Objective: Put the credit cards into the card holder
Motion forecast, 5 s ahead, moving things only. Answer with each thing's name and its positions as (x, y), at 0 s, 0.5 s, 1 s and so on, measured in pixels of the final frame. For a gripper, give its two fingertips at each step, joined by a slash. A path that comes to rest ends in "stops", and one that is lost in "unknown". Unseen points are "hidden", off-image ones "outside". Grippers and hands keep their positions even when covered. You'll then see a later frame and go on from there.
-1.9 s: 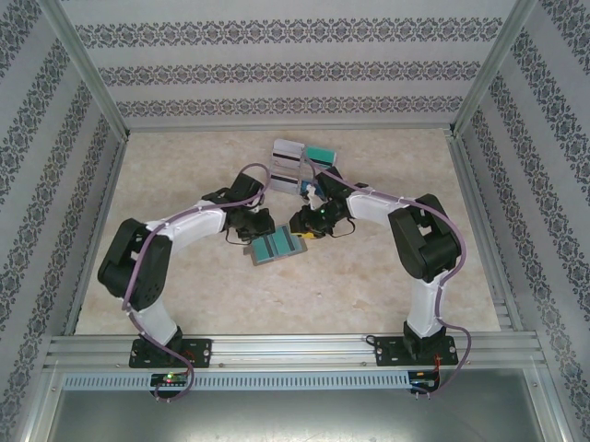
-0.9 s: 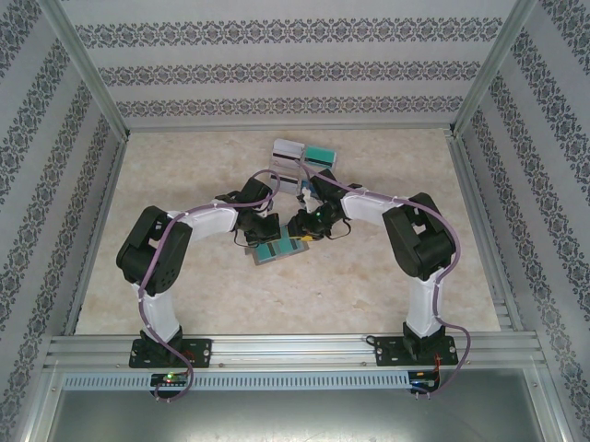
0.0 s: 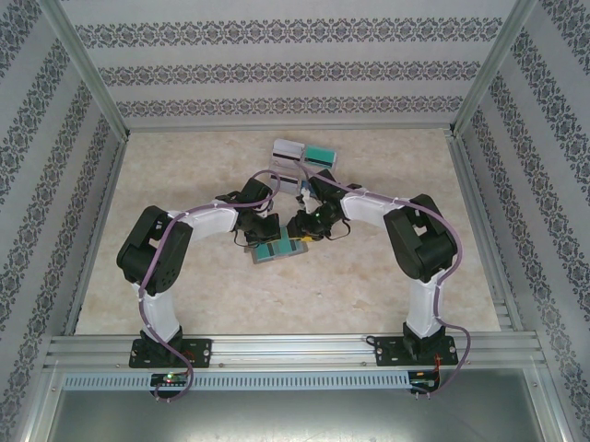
robot's right gripper: (289, 238)/(298, 239) (291, 237)/(300, 239) (288, 239)/(297, 241) (281, 235)/(290, 237) (274, 235)/(283, 236) (280, 234)/(289, 236) (279, 238)/(288, 240) (282, 236)/(291, 238) (282, 239)/(291, 240) (280, 240)/(289, 241) (277, 238)/(286, 240)

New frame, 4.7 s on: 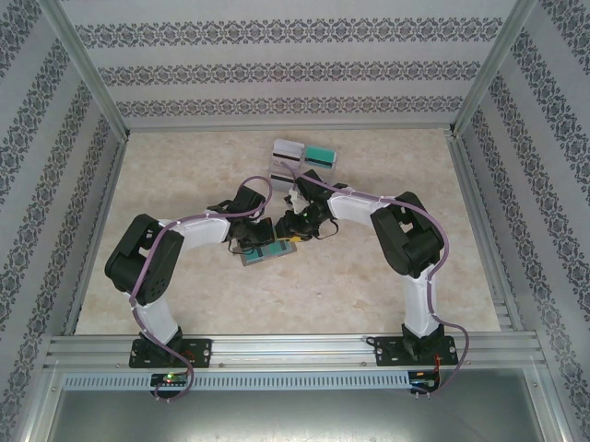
robot's left gripper: (272, 242)/(272, 242) (271, 240)/(272, 240) (262, 236)/(268, 235) (262, 239)/(263, 239) (261, 242)/(261, 242) (262, 242)/(262, 242) (263, 241)/(263, 241) (264, 241)/(264, 241) (258, 240)/(264, 239) (254, 238)/(260, 236) (237, 241)/(244, 239)
robot's right gripper: (277, 239)/(286, 240) (276, 238)/(285, 240) (276, 238)/(285, 240) (276, 238)/(285, 240) (276, 236)/(285, 238) (279, 233)/(288, 235) (277, 237)/(287, 239) (272, 236)/(281, 238) (267, 233)/(276, 235) (262, 230)/(271, 232) (247, 233)/(256, 235)

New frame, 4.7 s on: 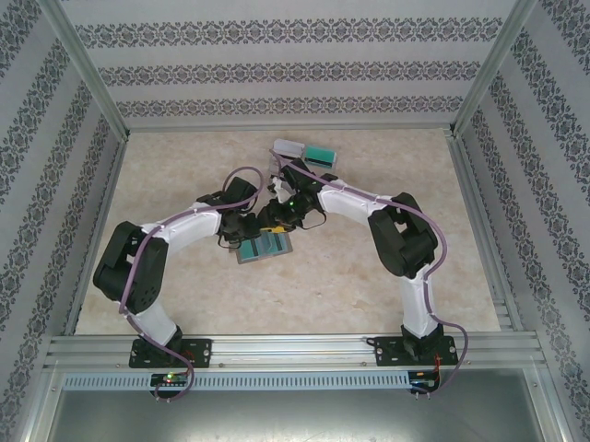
robot's left gripper: (249, 236)/(256, 235) (228, 244)/(235, 241) (228, 240)/(237, 237) (251, 190)/(261, 186) (257, 187)/(266, 183) (259, 190)/(268, 186) stops
robot's right gripper: (258, 229)/(268, 231) (239, 235)/(248, 237) (252, 217)/(261, 218) (308, 169)/(319, 164) (307, 189)/(316, 180) (312, 190)/(320, 180) (313, 187)/(321, 179) (315, 185)/(320, 179) (319, 179)/(323, 174) (316, 182)/(325, 173) (315, 189)/(324, 178)

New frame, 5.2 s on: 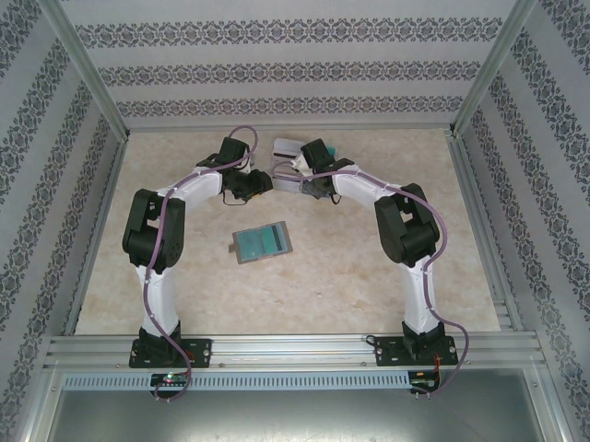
blue credit card: hidden hidden hidden hidden (315, 178) (315, 177) (315, 173) (315, 165) (301, 186) (277, 225) (268, 234)
robot's left gripper: (261, 193)/(270, 189) (261, 193)/(270, 189) (261, 193)/(270, 189) (261, 193)/(270, 189) (261, 193)/(270, 189) (262, 193)/(271, 189) (275, 172)/(284, 167) (282, 172)/(291, 167) (264, 186)/(271, 180) (229, 240)/(240, 234) (223, 257)/(235, 251)
robot's right gripper: (316, 187)/(325, 176) (318, 181)/(326, 172) (319, 178)/(322, 174) (320, 175)/(320, 174) (322, 175)/(322, 175) (323, 175)/(323, 175) (321, 172)/(321, 172) (323, 160)/(323, 160) (316, 179)/(316, 179) (280, 231)/(280, 231) (275, 231)/(275, 232)

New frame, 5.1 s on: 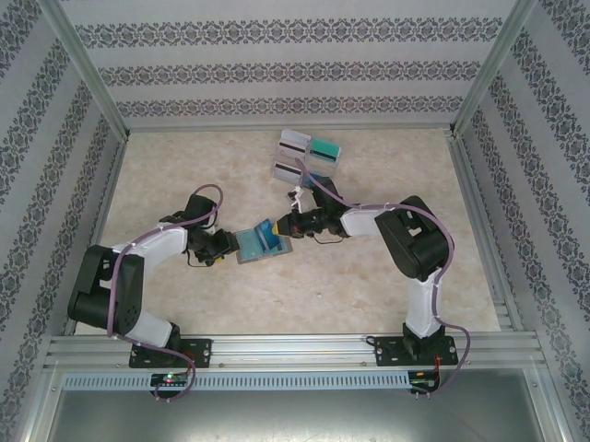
blue credit card: (267, 235) (267, 236) (269, 238) (265, 239) (260, 240) (254, 242) (250, 243) (252, 244) (252, 244) (251, 244) hidden
robot's right gripper: (274, 232)/(274, 232) (274, 233)/(274, 233) (275, 236)/(275, 236) (273, 237)/(273, 237) (267, 238)/(267, 238) (257, 240)/(257, 240) (253, 242)/(254, 243) (264, 231)/(273, 231) (294, 233)/(305, 235) (275, 234)/(284, 237) (263, 230)/(272, 232)

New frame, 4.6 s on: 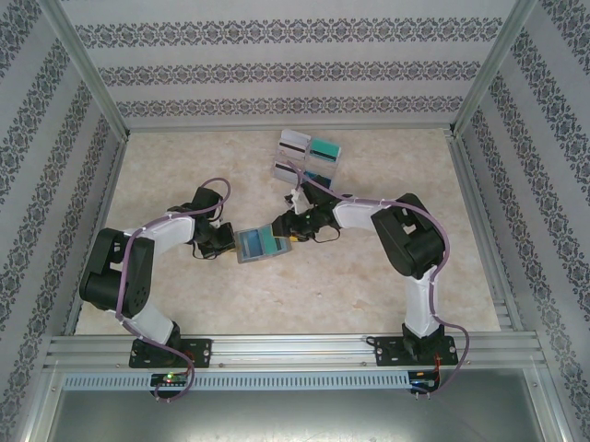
robot's left gripper: (231, 249)/(232, 249) (232, 249)/(232, 249) (236, 252)/(237, 252) (238, 254)/(238, 254) (216, 223)/(220, 219) (248, 207)/(252, 204) (262, 219)/(265, 217) (253, 226)/(256, 224) (252, 244)/(255, 243) (248, 218)/(256, 215) (248, 226)/(259, 222)
robot's right gripper: (272, 235)/(282, 238) (258, 228)/(267, 230) (247, 232)/(256, 234) (246, 231)/(256, 232) (244, 247)/(254, 246) (254, 246)/(264, 245) (241, 268)/(251, 266) (254, 262)/(265, 261) (277, 233)/(288, 232) (295, 226)/(304, 223) (283, 239)/(290, 232)

